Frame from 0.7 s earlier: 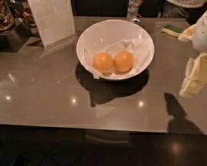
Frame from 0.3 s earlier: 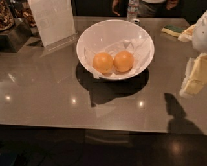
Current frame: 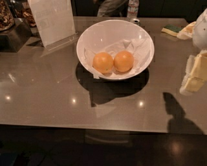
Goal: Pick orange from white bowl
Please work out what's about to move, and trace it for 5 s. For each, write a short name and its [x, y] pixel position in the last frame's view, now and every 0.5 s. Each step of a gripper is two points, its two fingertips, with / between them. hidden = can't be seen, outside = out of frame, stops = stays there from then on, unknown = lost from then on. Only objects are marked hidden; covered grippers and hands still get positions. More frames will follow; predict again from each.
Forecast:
robot gripper: [184, 93]/[179, 36] [171, 77]/[161, 30] [160, 68]/[148, 26] [151, 64]/[141, 25] [145, 64]/[137, 25] [139, 63]/[132, 32] [132, 62]/[127, 39] [127, 63]/[122, 43] [126, 67]/[122, 46] [125, 69]/[123, 50] [125, 70]/[123, 52]

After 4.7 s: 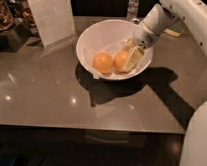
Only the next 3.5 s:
orange: [124, 61] [124, 62] [124, 62] [124, 62] [125, 62] [129, 56] [130, 52] [130, 49]
robot gripper: [125, 70]/[123, 51] [125, 70]/[124, 52] [126, 70]/[125, 53] [126, 70]/[126, 54] [126, 70]/[127, 53] [130, 65]/[130, 47] [132, 62]/[131, 41] [132, 61]/[131, 37]

